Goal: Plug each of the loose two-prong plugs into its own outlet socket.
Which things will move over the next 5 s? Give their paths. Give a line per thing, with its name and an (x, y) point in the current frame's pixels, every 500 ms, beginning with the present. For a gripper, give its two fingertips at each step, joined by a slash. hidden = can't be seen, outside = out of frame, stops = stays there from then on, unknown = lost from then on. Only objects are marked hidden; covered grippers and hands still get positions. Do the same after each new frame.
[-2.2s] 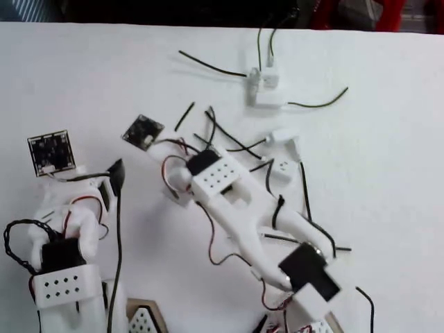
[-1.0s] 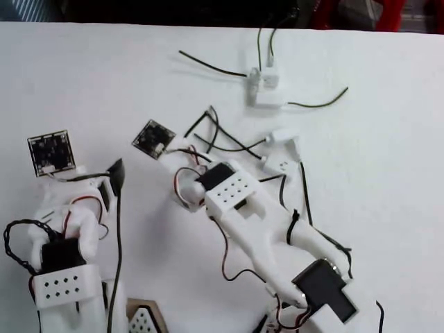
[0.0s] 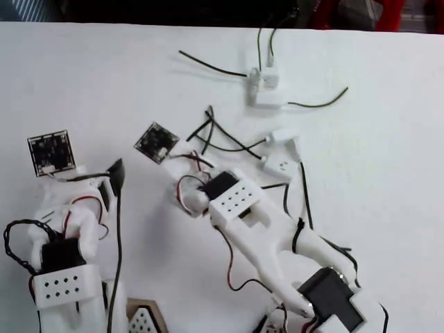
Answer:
white two-prong plug with black lead: (176, 152) (175, 153) (174, 154) (194, 138) (228, 111) (256, 91) (264, 102) (272, 113) (279, 121) stops
right gripper: (176, 165)/(189, 155) (175, 166)/(189, 155) (174, 166)/(188, 156) (189, 153)/(204, 143) (214, 129)/(231, 120) (235, 114)/(255, 105) (243, 128)/(264, 118) (250, 143)/(273, 131) (257, 157)/(280, 145) (263, 173)/(282, 161) (231, 187)/(248, 175)

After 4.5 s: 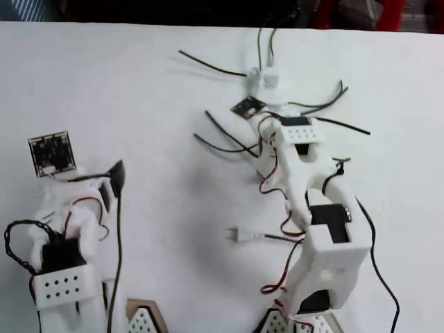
white two-prong plug with black lead: (244, 234) hidden hidden hidden (244, 234) (248, 225) (256, 202) (264, 178) stops
left gripper: (122, 160)/(105, 169) (124, 164)/(107, 171) (126, 168)/(110, 174) (128, 179)/(113, 182) (129, 186)/(114, 188) (130, 185)/(114, 187) (130, 185)/(114, 187) (130, 185)/(114, 187) (130, 185)/(115, 187) (131, 186)/(116, 188) (132, 190)/(117, 191)
right gripper: (263, 173)/(282, 161) (231, 187)/(248, 175) (198, 200)/(215, 188) (201, 207)/(221, 195) (239, 224)/(259, 213) (251, 229)/(267, 218) (266, 208)/(281, 198) (280, 187)/(295, 179) (282, 176)/(300, 176) (280, 180)/(296, 189) (277, 178)/(291, 192)

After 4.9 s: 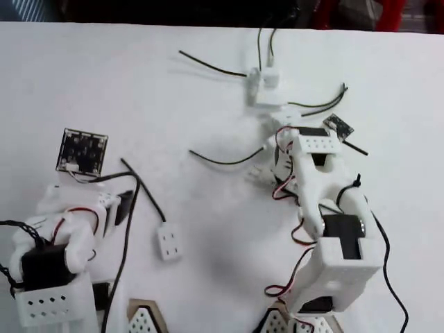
white two-prong plug with black lead: (264, 178) (267, 183) (269, 188) (255, 193) (248, 195) (248, 195) (248, 194) (247, 192) (248, 191) hidden hidden
right gripper: (276, 178)/(290, 192) (279, 179)/(293, 189) (281, 181)/(296, 186) (277, 182)/(294, 184) (253, 194)/(273, 187) (244, 189)/(265, 184) (239, 194)/(260, 189) (245, 187)/(259, 193) (249, 182)/(262, 191) (244, 179)/(258, 181) (238, 176)/(252, 171)

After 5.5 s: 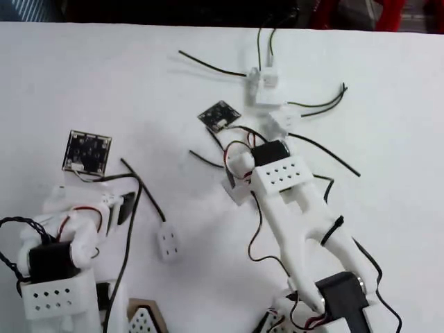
white outlet socket with black lead: (169, 242) (169, 242) (169, 242) (169, 242) (169, 242) (169, 242) (169, 242) (170, 242) (171, 242) (166, 244) (171, 232)
white two-prong plug with black lead: hidden hidden (259, 189) (259, 195) (259, 192) (259, 184) (257, 165) (264, 162) (277, 157) stops
left gripper: (135, 192)/(120, 193) (135, 194)/(121, 194) (135, 194)/(121, 194) (136, 195)/(122, 195) (137, 195)/(123, 196) (139, 195)/(123, 196) (167, 219)/(144, 212) (173, 230)/(140, 219) (189, 244)/(156, 234) (182, 252)/(156, 240) (184, 241)/(163, 229)
right gripper: (238, 187)/(252, 180) (245, 198)/(259, 189) (254, 201)/(267, 192) (254, 202)/(267, 193) (253, 197)/(267, 188) (253, 189)/(266, 180) (250, 168)/(264, 162) (257, 165)/(271, 162) (270, 159)/(284, 158) stops

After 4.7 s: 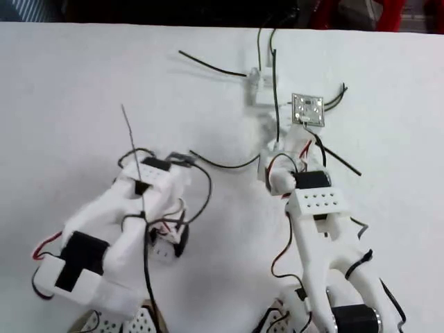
white outlet socket with black lead: (164, 245) (176, 223) (186, 196) (177, 202) (174, 203) (176, 194) (175, 191) stops
white two-prong plug with black lead: (277, 157) (282, 157) (282, 157) (282, 157) (282, 157) (282, 158) (282, 158) (274, 160) (255, 163) (231, 166) (212, 189)
left gripper: (179, 255)/(155, 243) (187, 232)/(168, 219) (186, 211)/(173, 190) (184, 196)/(169, 178) (183, 211)/(169, 191) (180, 205)/(169, 186) (189, 194)/(171, 176) (193, 182)/(171, 168) (185, 167)/(167, 165) (180, 159)/(164, 162) (177, 155)/(162, 159)
right gripper: (270, 159)/(284, 158) (274, 158)/(289, 158) (274, 158)/(289, 158) (274, 158)/(289, 158) (274, 158)/(289, 158) (274, 159)/(289, 159) (274, 160)/(289, 160) (267, 161)/(281, 160) (248, 164)/(262, 162) (223, 170)/(238, 166) (203, 189)/(219, 185)

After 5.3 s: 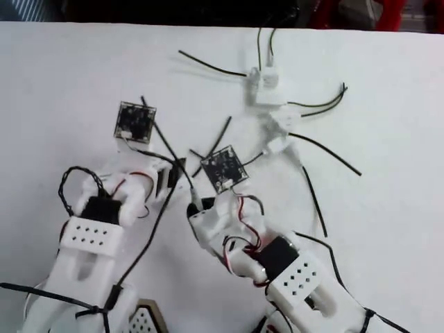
white two-prong plug with black lead: (277, 128) (277, 128) (277, 128) (277, 128) (277, 128) (277, 128) (277, 128) (277, 128) (280, 128) (284, 129) (287, 130)
white socket with inserted plug: (282, 146) (282, 146) (282, 146) (282, 146) (282, 146) (282, 146) (282, 146) (282, 146) (288, 147) (298, 147) (306, 147)
left gripper: (186, 158)/(171, 160) (199, 175)/(183, 175) (206, 188)/(192, 186) (162, 161)/(125, 160) (142, 152)/(101, 156) (128, 149)/(88, 158) (114, 145)/(75, 159) (114, 145)/(75, 159) (114, 145)/(75, 159) (114, 145)/(75, 159) (117, 142)/(78, 154)
right gripper: (191, 205)/(205, 198) (192, 205)/(207, 199) (196, 206)/(210, 200) (191, 206)/(207, 200) (183, 198)/(199, 191) (174, 187)/(188, 179) (166, 177)/(178, 166) (172, 185)/(185, 174) (189, 181)/(202, 171) (213, 170)/(227, 160) (228, 157)/(246, 148)

